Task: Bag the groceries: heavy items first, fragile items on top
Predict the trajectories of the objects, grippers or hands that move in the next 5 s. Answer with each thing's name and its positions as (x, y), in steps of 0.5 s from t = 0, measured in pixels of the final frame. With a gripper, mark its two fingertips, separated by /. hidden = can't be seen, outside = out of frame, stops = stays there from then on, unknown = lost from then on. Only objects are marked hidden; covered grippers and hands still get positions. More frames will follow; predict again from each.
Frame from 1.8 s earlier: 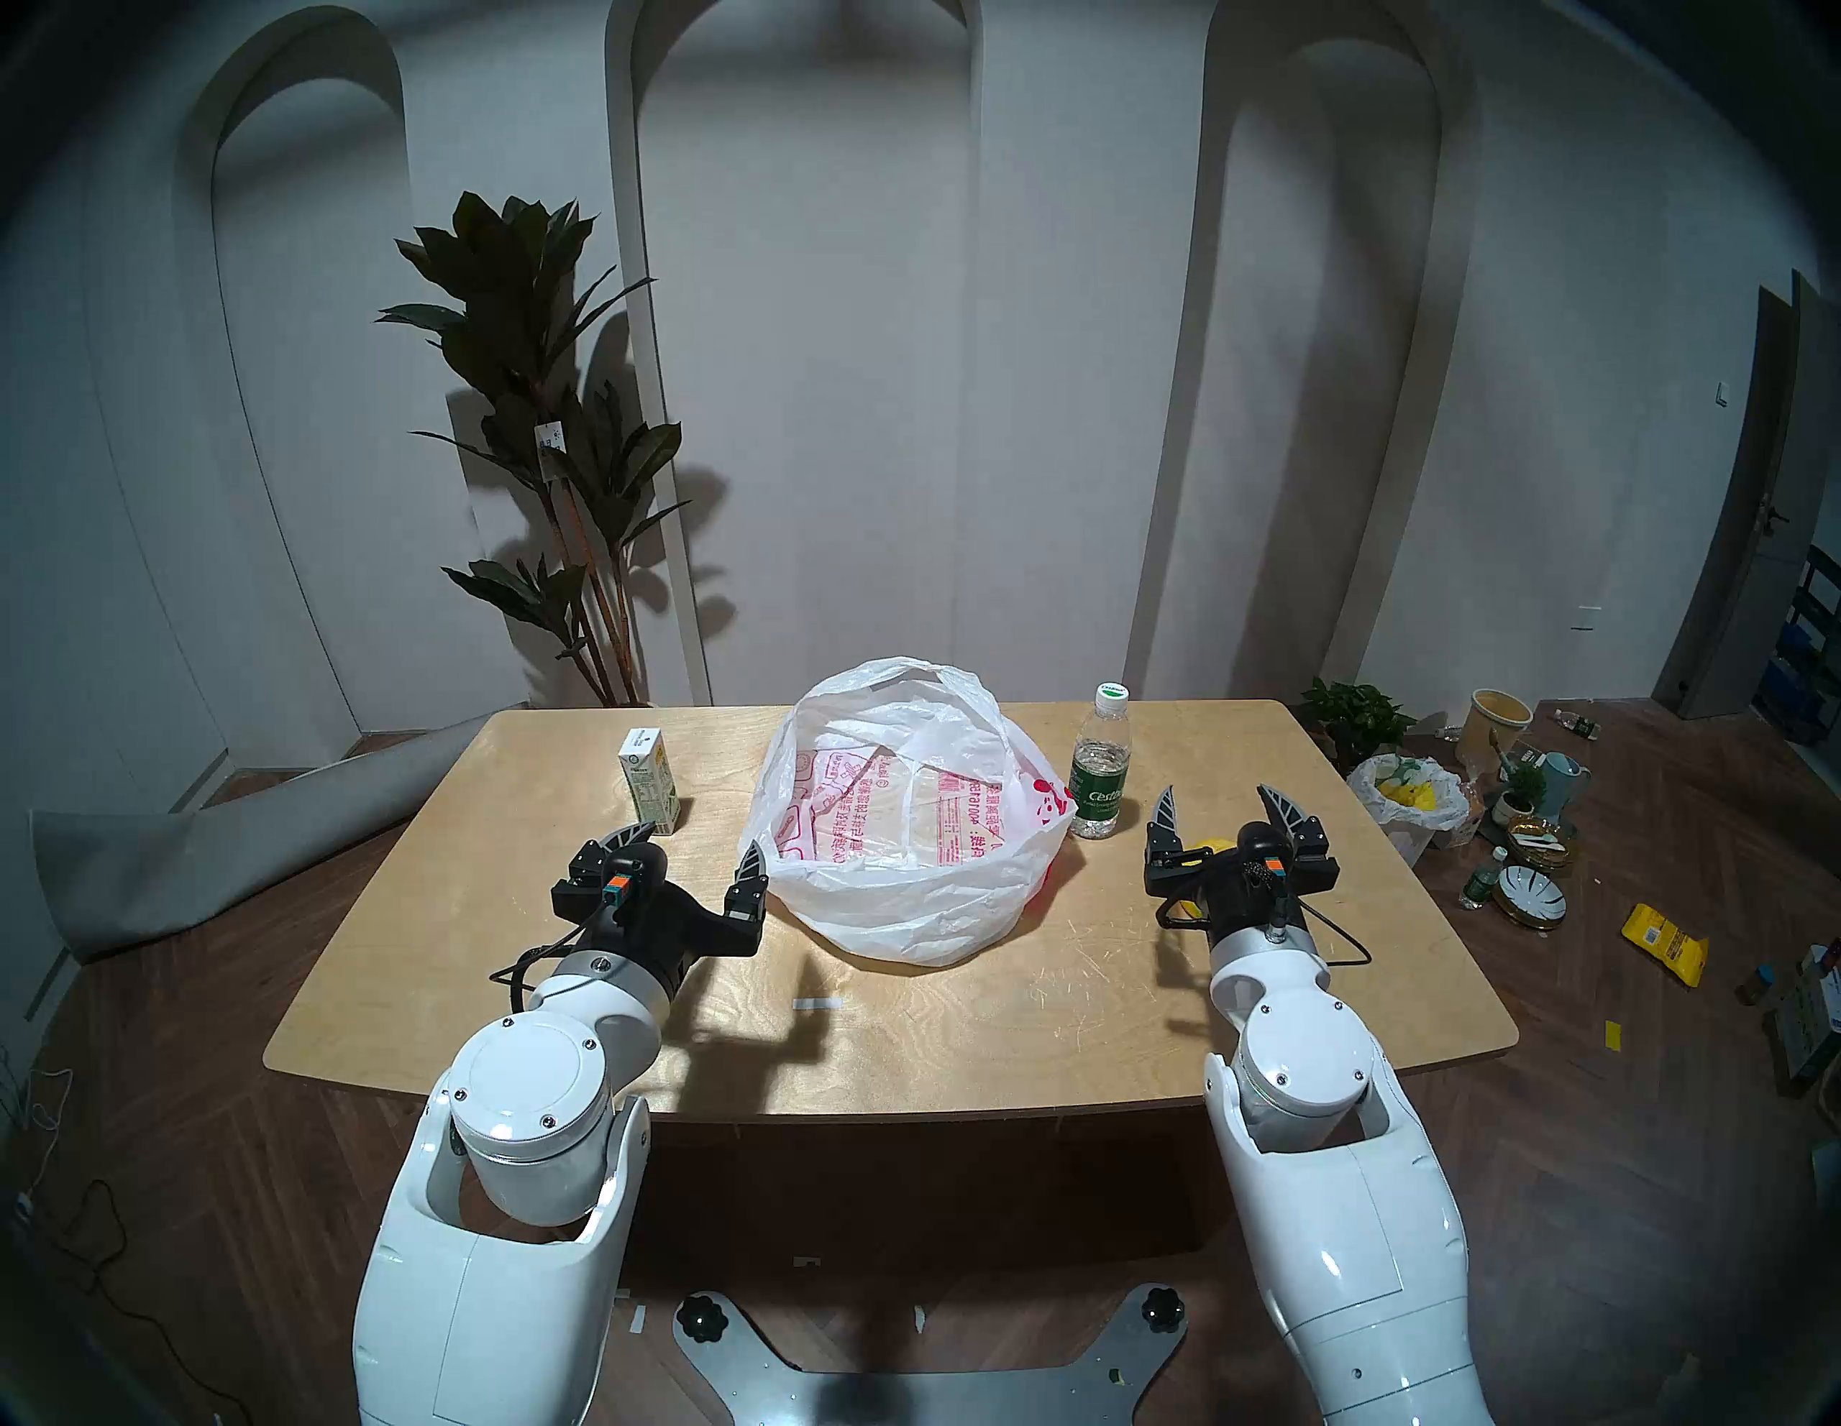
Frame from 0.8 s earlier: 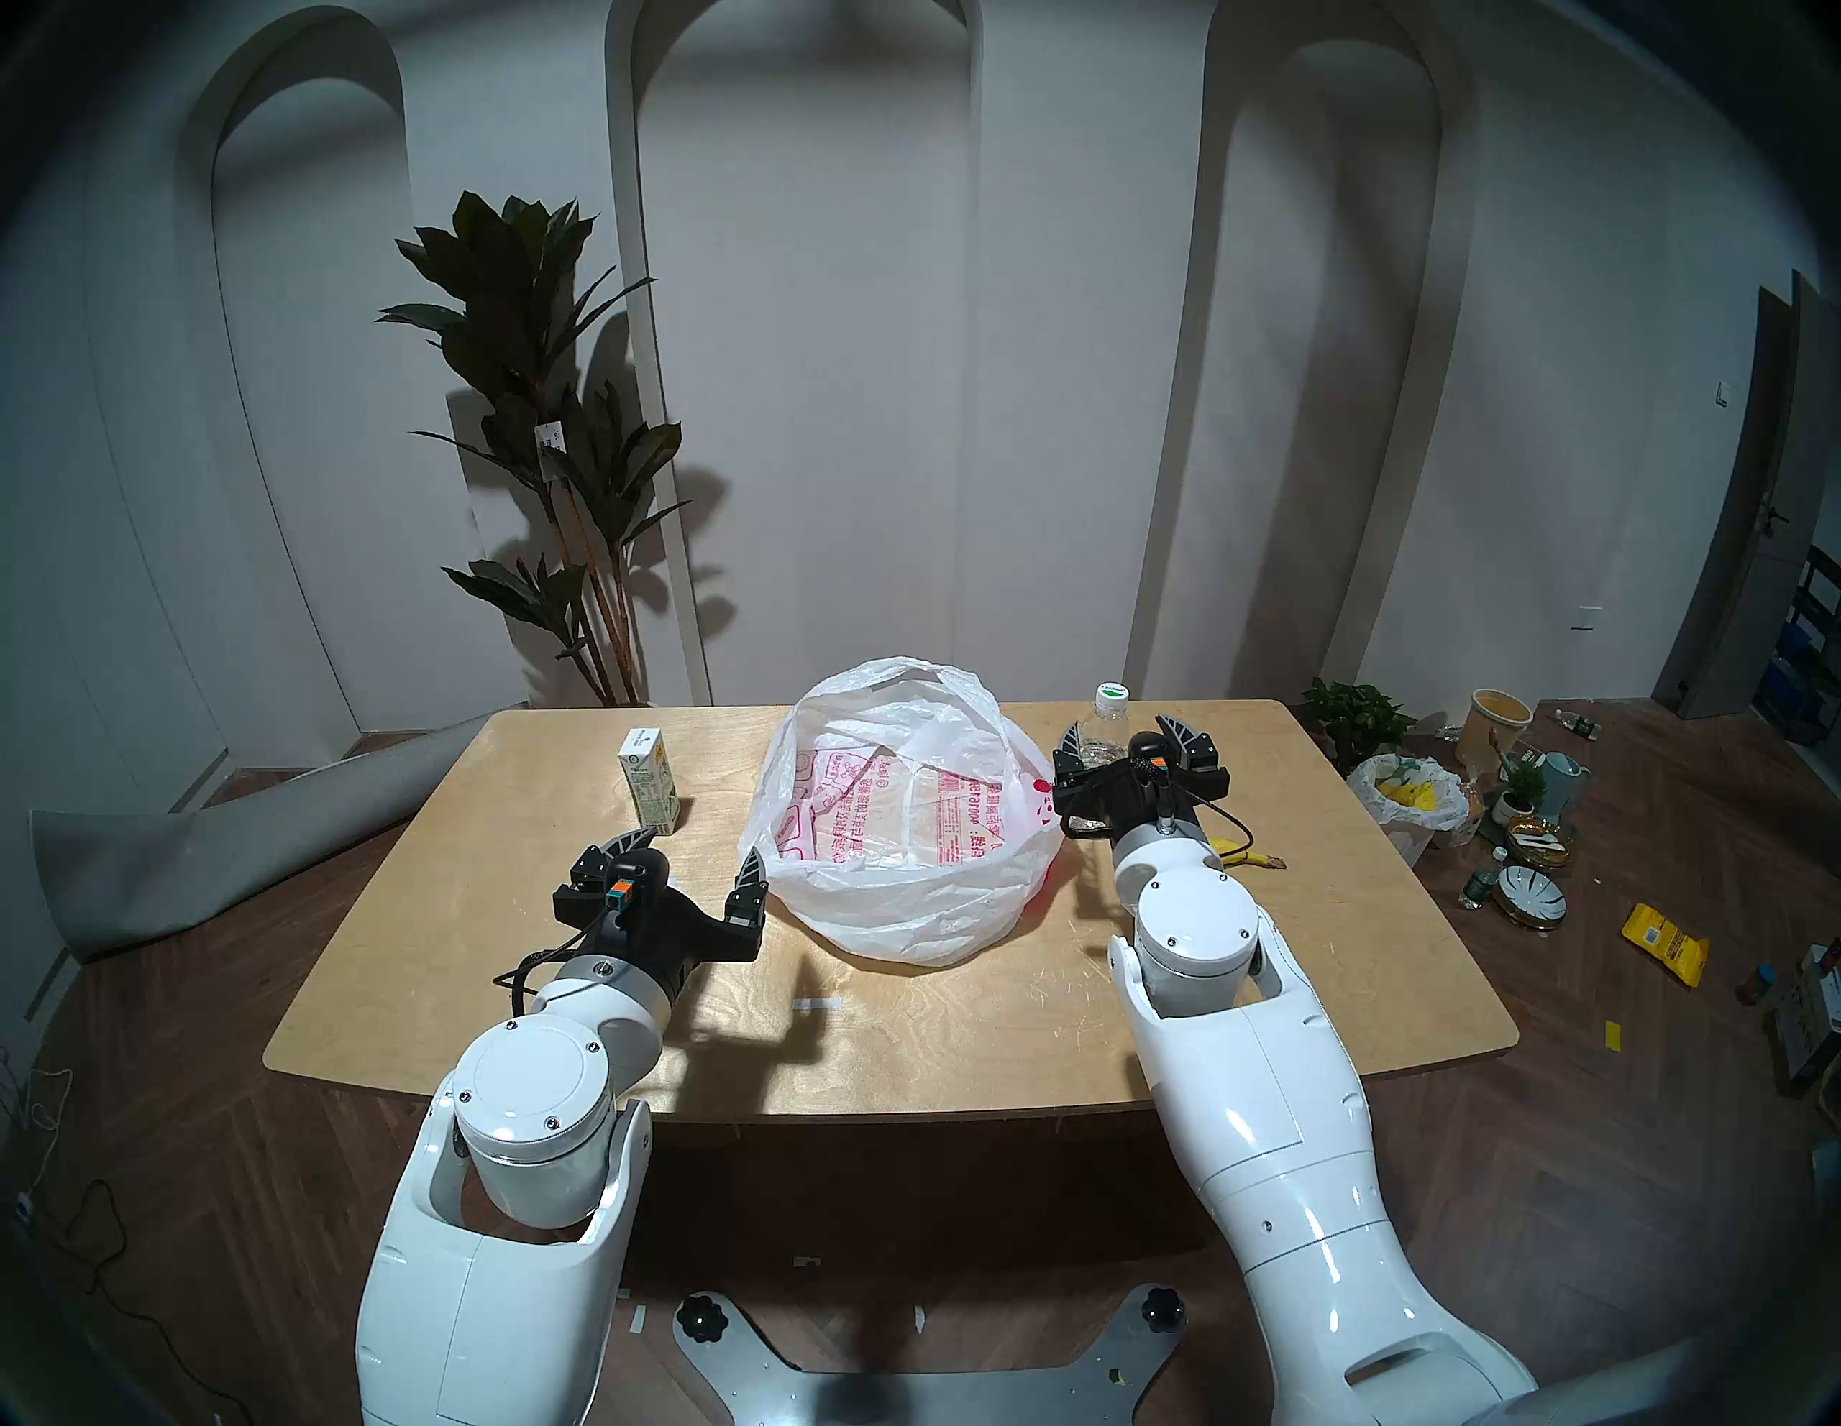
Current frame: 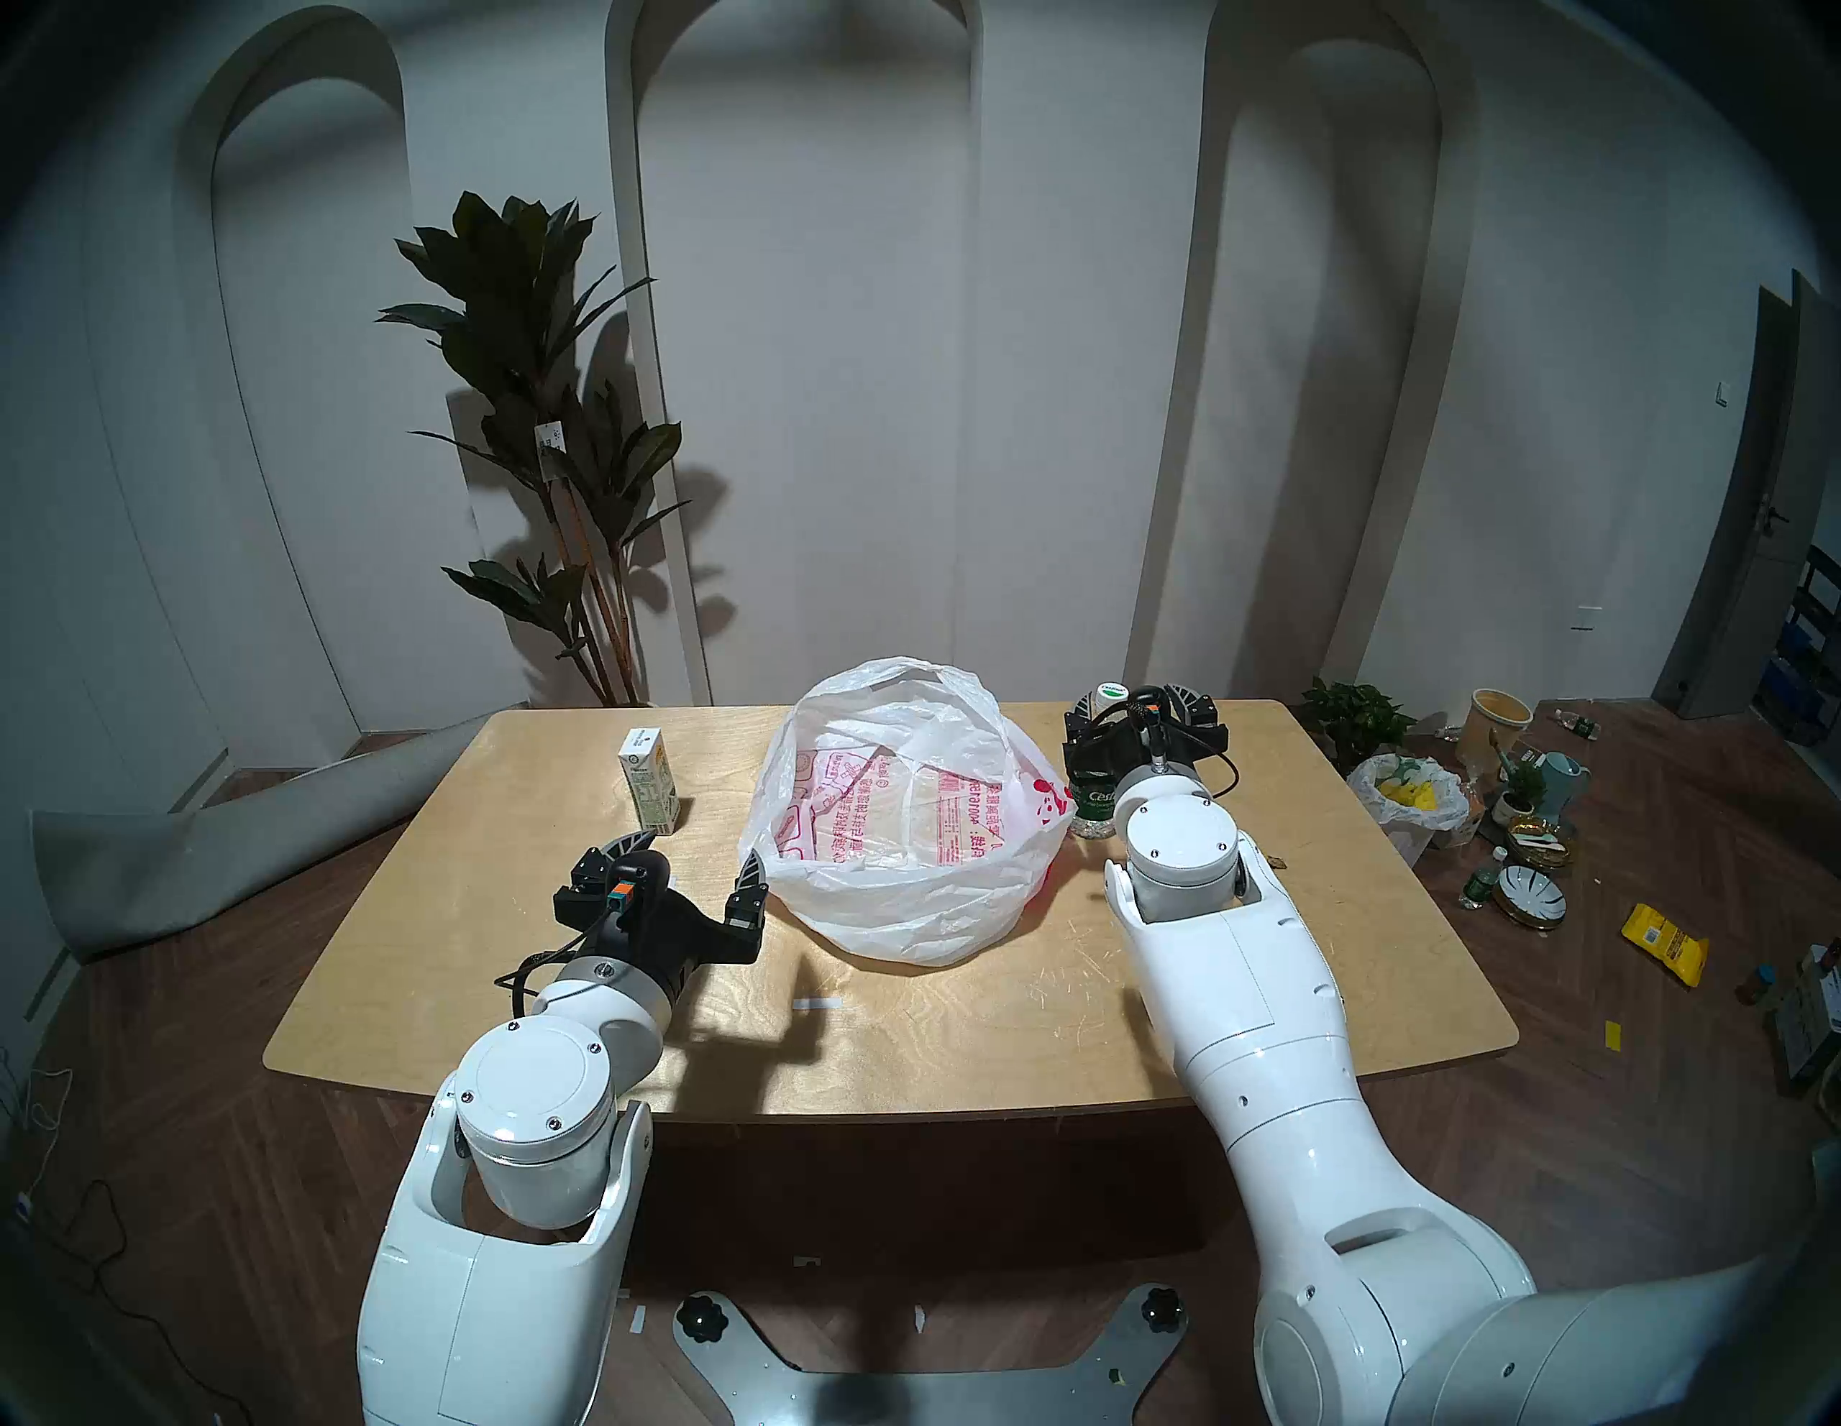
robot's left gripper: (661, 824)/(753, 845) (661, 824)/(753, 845) (661, 824)/(753, 844) (661, 824)/(754, 844) (661, 822)/(754, 842) (662, 820)/(754, 839) (662, 819)/(755, 838) (662, 819)/(755, 838) (658, 820)/(751, 839) (595, 789)/(685, 808) (615, 720)/(703, 742)
robot's right gripper: (1159, 682)/(1083, 691) (1144, 688)/(1073, 699) (1101, 675)/(1079, 679) (1075, 570)/(1054, 573) (1001, 540)/(979, 542) (969, 629)/(950, 631) (971, 665)/(953, 667) (1013, 653)/(950, 658) (1039, 550)/(964, 546) (1232, 500)/(1158, 473) (1285, 710)/(1214, 688)

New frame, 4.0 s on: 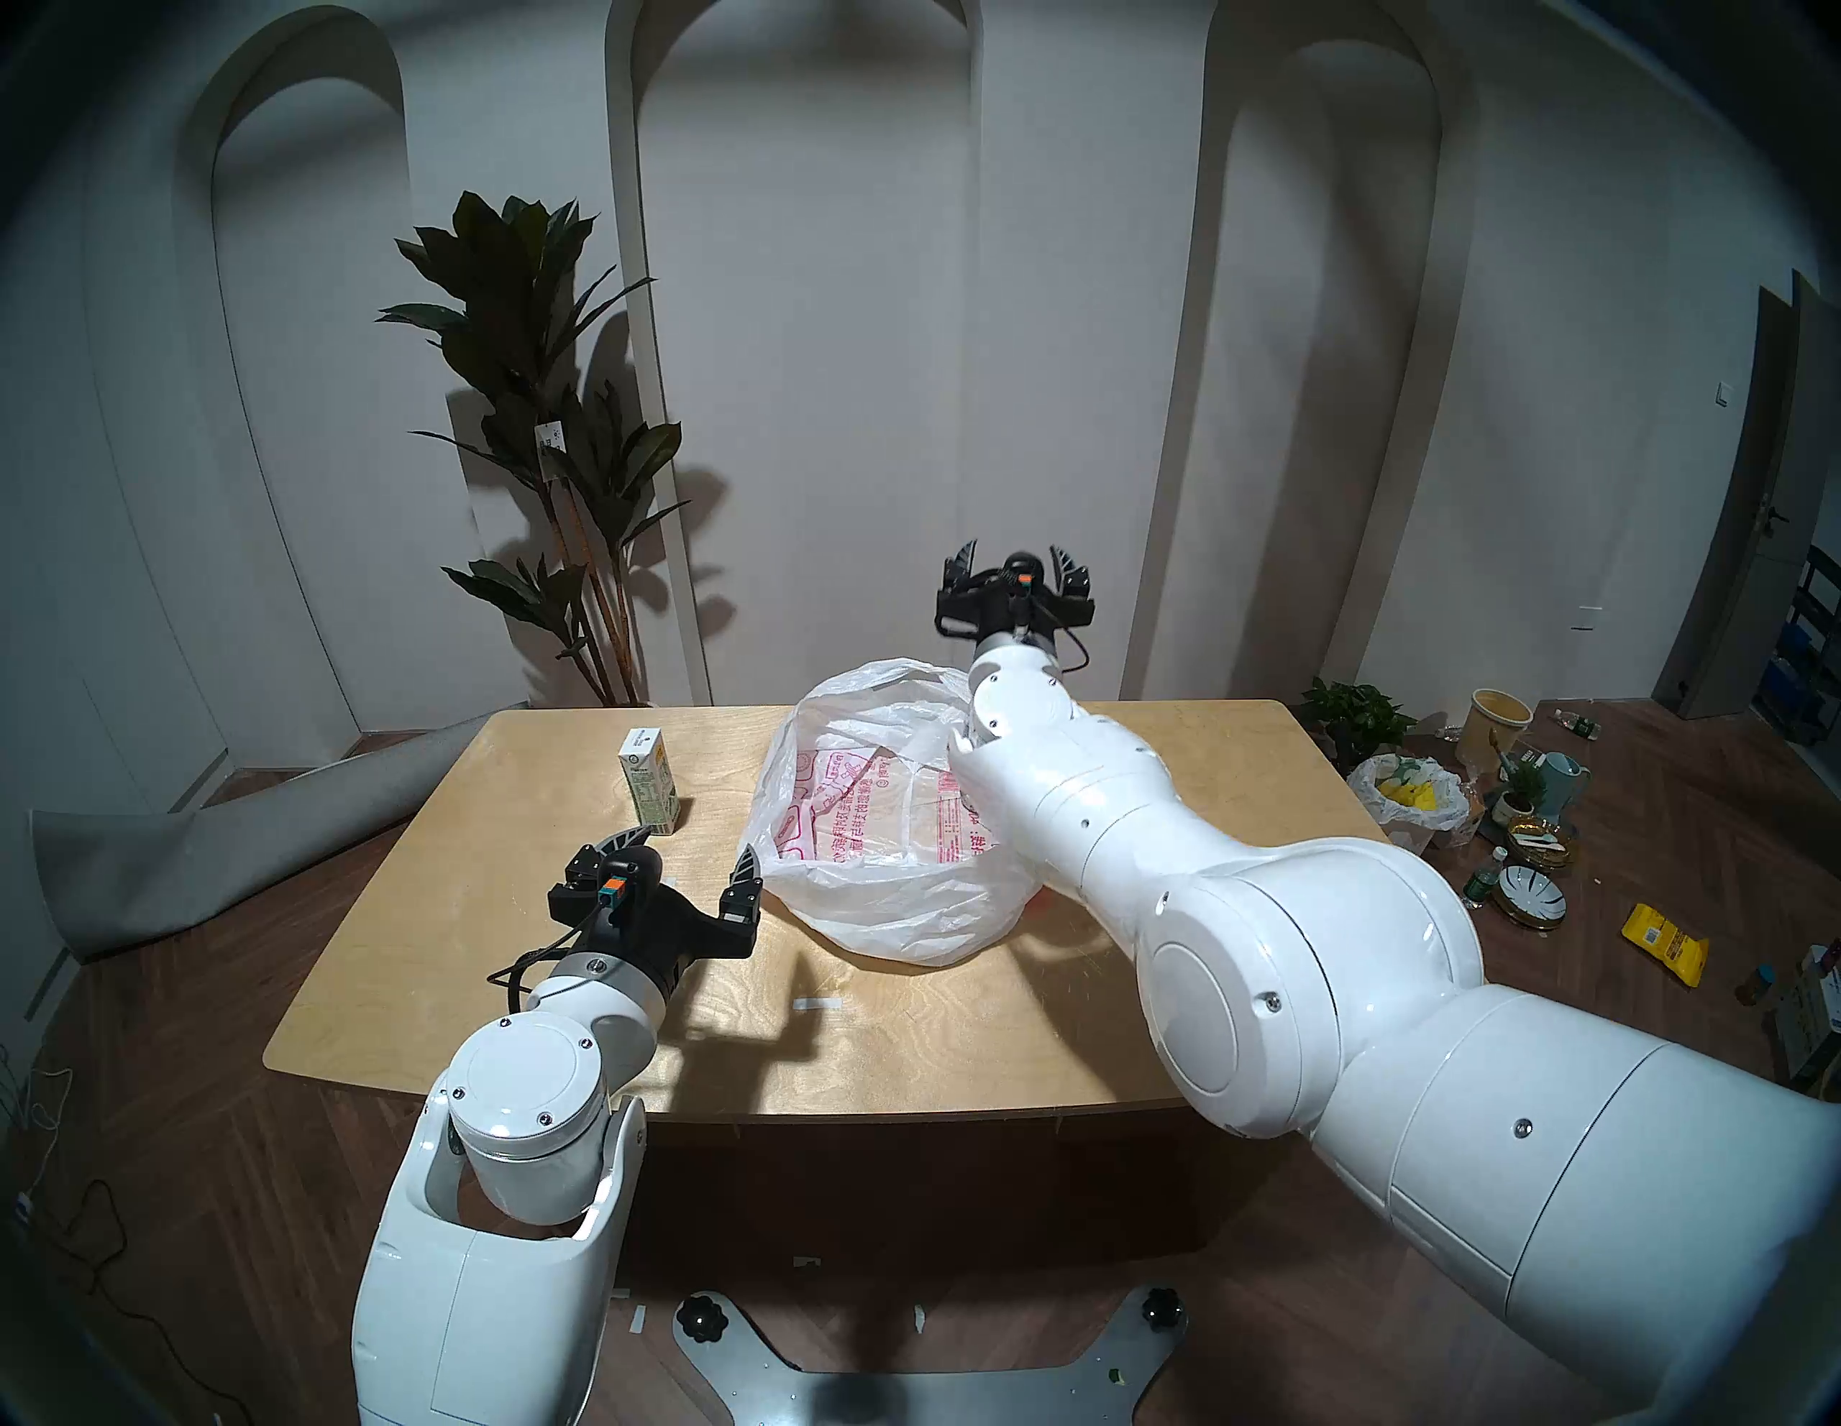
robot's left gripper: (658, 820)/(751, 839) (595, 789)/(685, 808) (615, 720)/(703, 742) (611, 747)/(692, 764) (576, 768)/(654, 776) (586, 759)/(660, 760) (580, 741)/(654, 738) (573, 731)/(647, 725) (622, 735)/(694, 730) (631, 741)/(701, 736) (621, 757)/(690, 752)
robot's right gripper: (1039, 550)/(964, 546) (1232, 500)/(1158, 473) (1285, 710)/(1214, 688) (1299, 754)/(1227, 734) (1309, 749)/(1234, 731) (1314, 708)/(1236, 689) (1321, 688)/(1242, 668) (1318, 683)/(1240, 666) (1307, 682)/(1229, 666) (1296, 681)/(1218, 667) (1289, 678)/(1211, 665)

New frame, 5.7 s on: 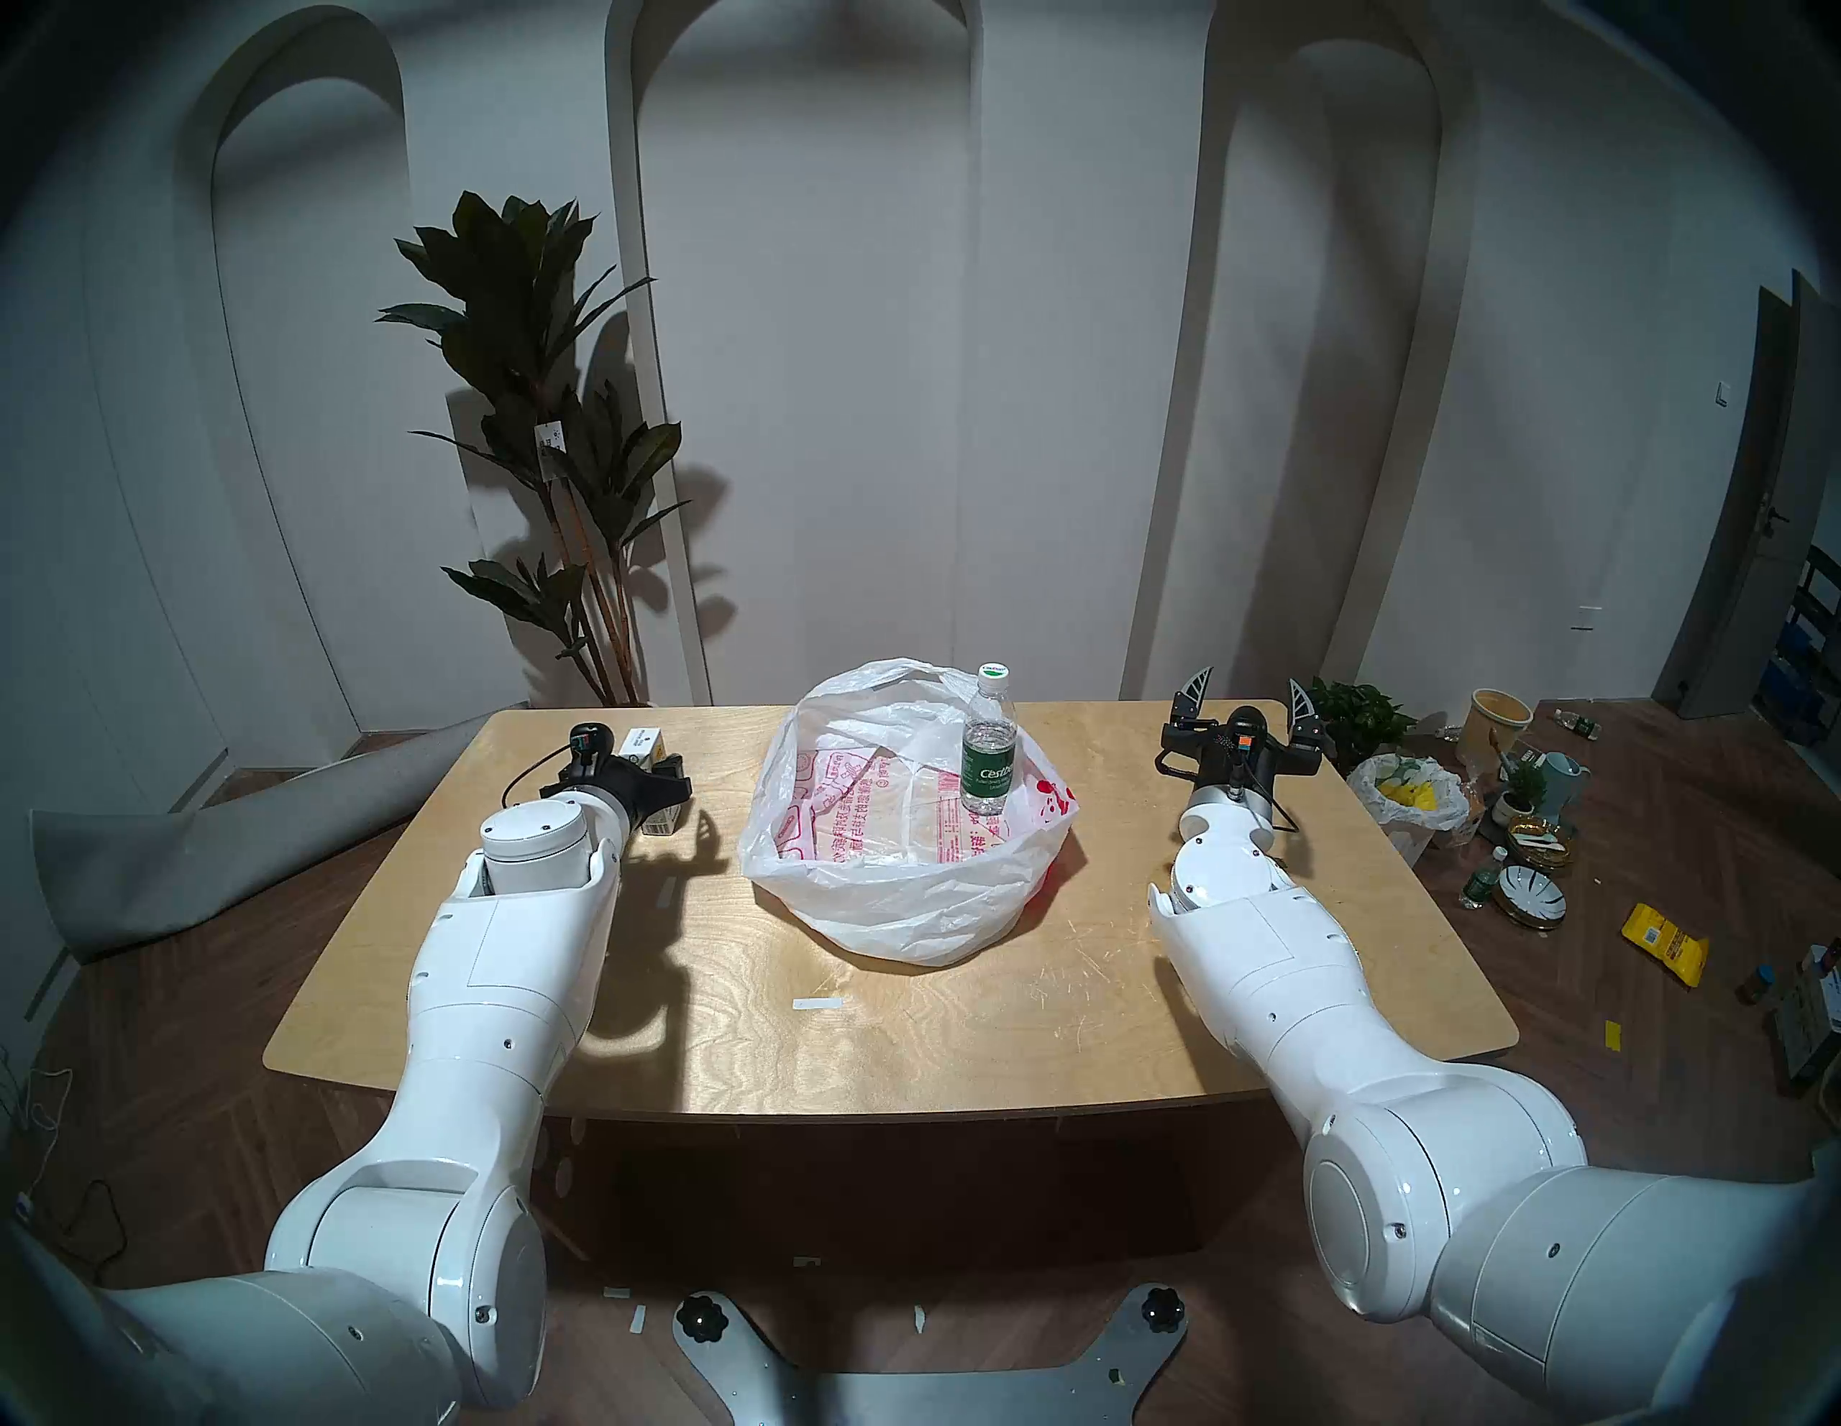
small white drink carton: (650, 779) (655, 776) (661, 765) (681, 700) (741, 611) (811, 611) (831, 686) (845, 758) (837, 770) stops
robot's left gripper: (613, 751)/(682, 748) (639, 744)/(659, 744) (648, 736)/(666, 736) (669, 668)/(687, 670) (737, 572)/(756, 575) (816, 570)/(835, 575) (854, 647)/(872, 654) (851, 724)/(866, 732) (840, 752)/(855, 760) (801, 707)/(860, 740) (771, 547)/(841, 579)
robot's right gripper: (1282, 677)/(1205, 664) (1279, 674)/(1202, 663) (1281, 670)/(1204, 658) (1283, 668)/(1206, 655) (1285, 666)/(1208, 653) (1288, 666)/(1210, 652) (1295, 661)/(1216, 646) (1306, 656)/(1225, 640) (1315, 658)/(1231, 642) (1321, 669)/(1234, 654) (1286, 666)/(1195, 659)

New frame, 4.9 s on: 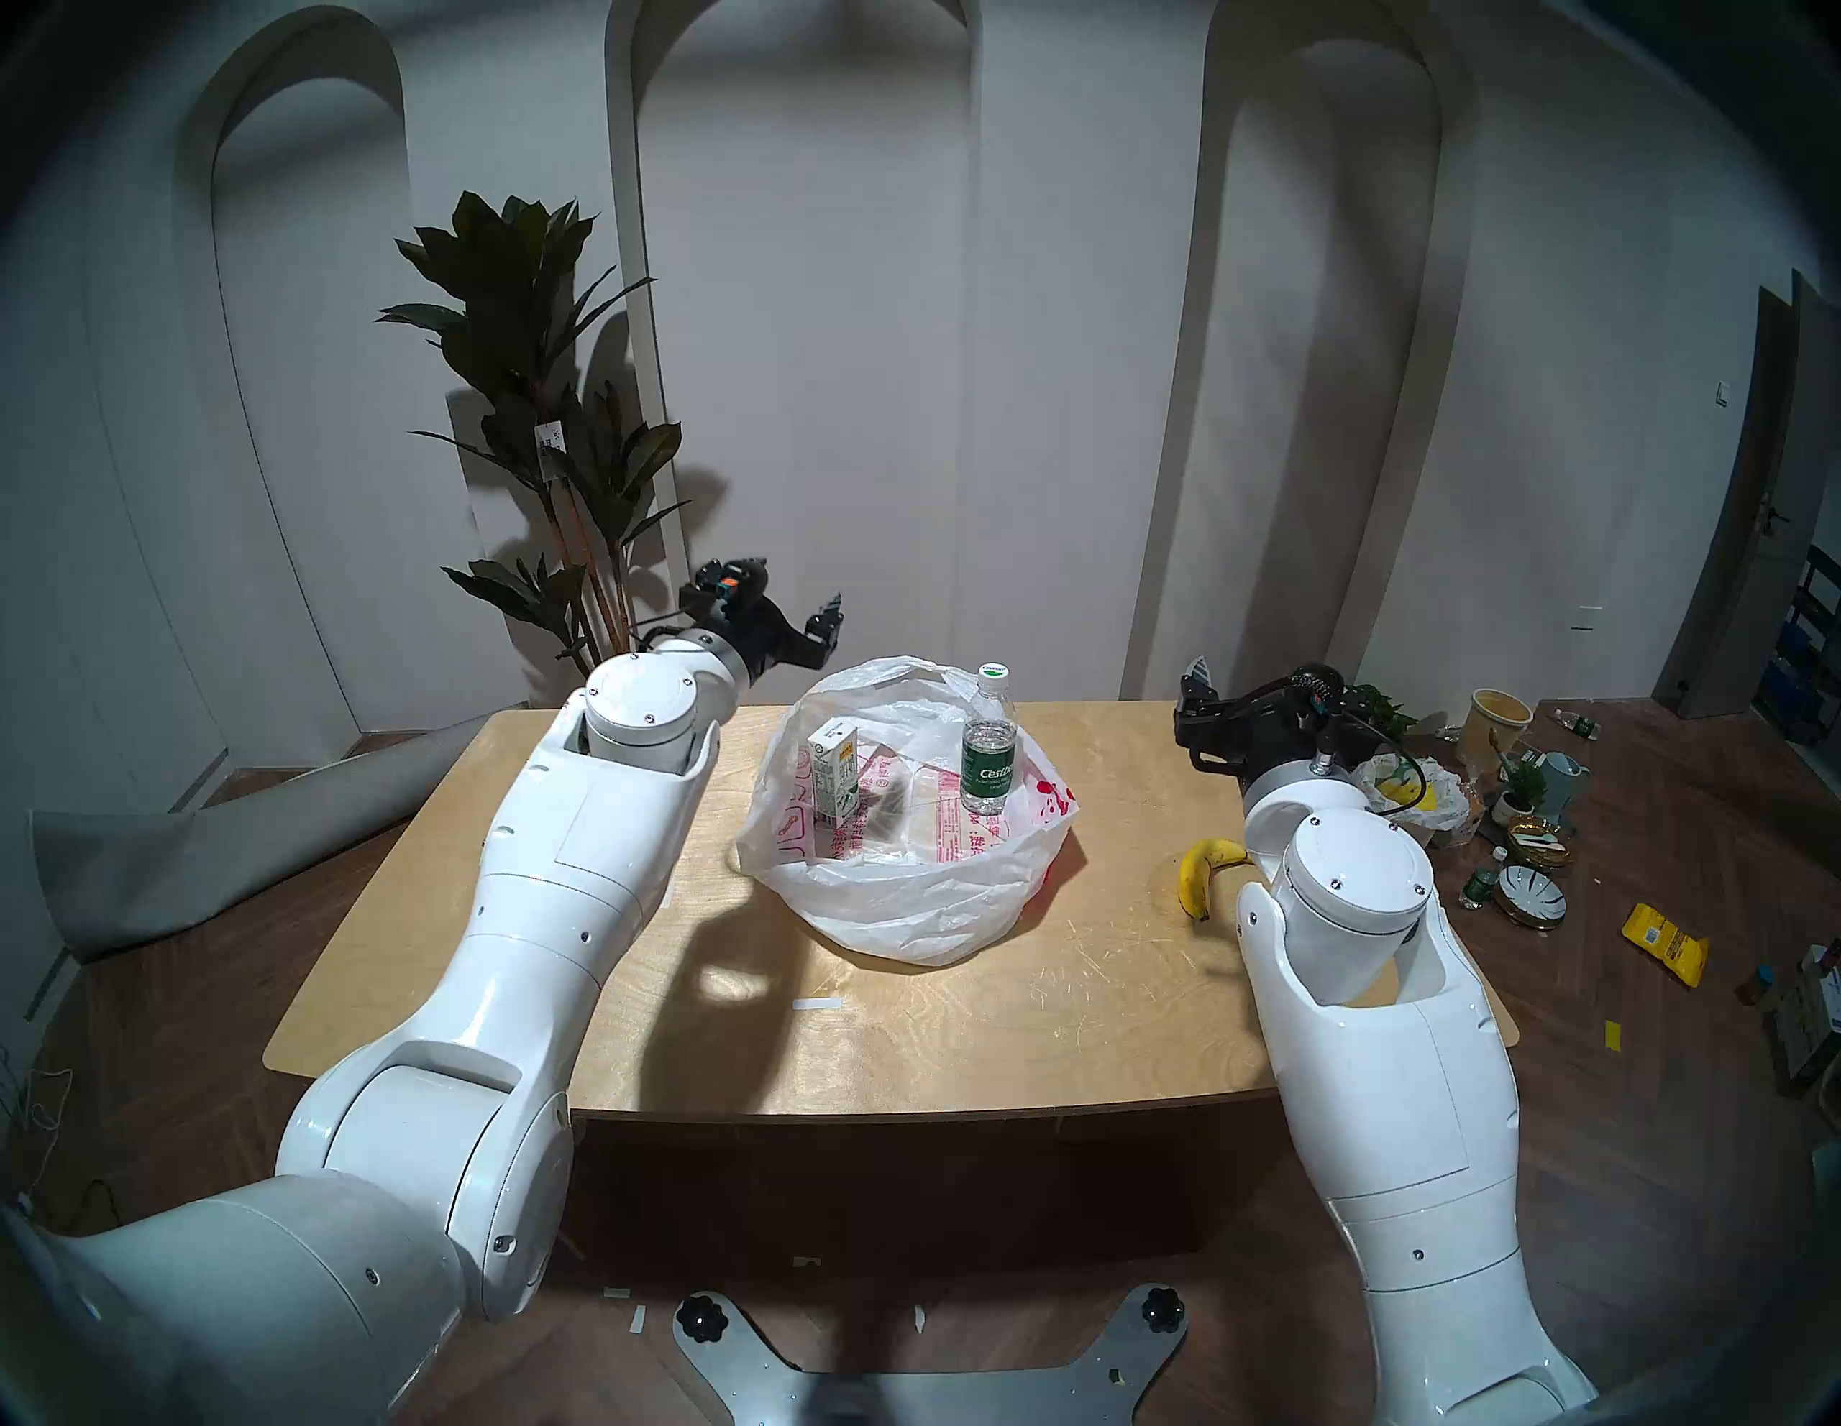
robot's left gripper: (780, 565)/(848, 597) (683, 481)/(762, 509) (648, 474)/(733, 500) (626, 479)/(717, 504) (621, 497)/(713, 521) stops
robot's right gripper: (1296, 662)/(1205, 653) (1274, 726)/(1180, 729) (1410, 784)/(1314, 796) (1321, 929)/(1237, 938) (1270, 910)/(1192, 916) (1253, 906)/(1178, 910) (1226, 873)/(1154, 878) (1245, 874)/(1171, 874) (1283, 906)/(1208, 903) (1263, 888)/(1189, 889) (1229, 878)/(1207, 877)

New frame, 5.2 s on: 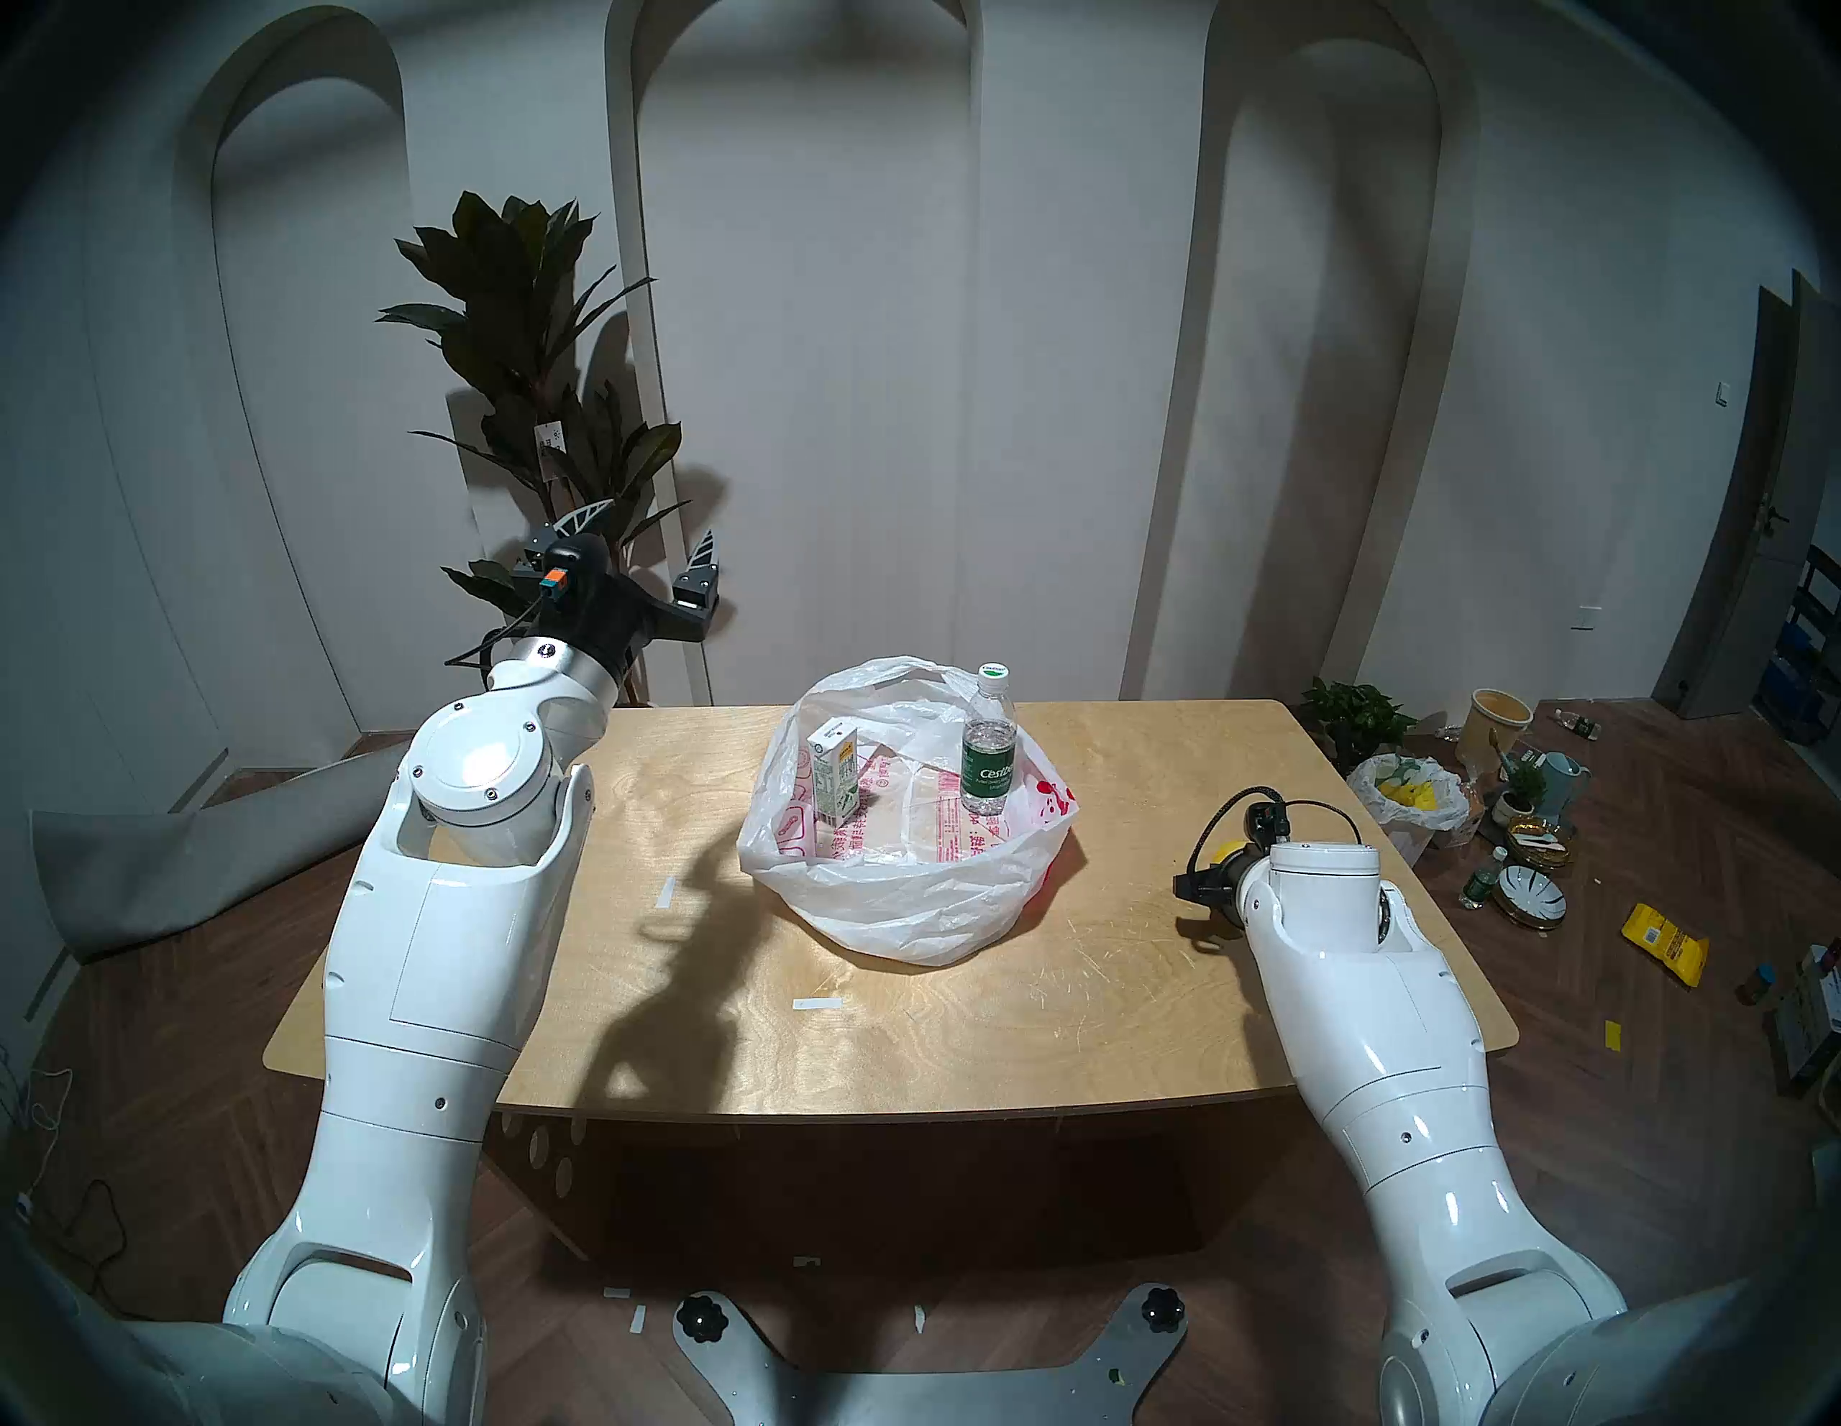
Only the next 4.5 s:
yellow banana: (1240, 865) (1122, 736) (1005, 733) (952, 769) (924, 791) (900, 816) (886, 831) stops
robot's left gripper: (620, 493)/(712, 518) (620, 494)/(712, 519) (620, 494)/(712, 519) (620, 494)/(713, 519) (621, 494)/(713, 519) (621, 494)/(713, 519) (621, 494)/(713, 519) (621, 496)/(713, 521) (612, 532)/(702, 550) (623, 529)/(713, 543)
robot's right gripper: (1225, 877)/(1209, 876) (1104, 761)/(1087, 762) (941, 745)/(924, 749) (940, 801)/(924, 806) (915, 777)/(898, 781) (890, 796)/(875, 801) (920, 755)/(850, 774) (1042, 550)/(964, 556) (1180, 490)/(1096, 483) (1171, 560)/(1086, 549)

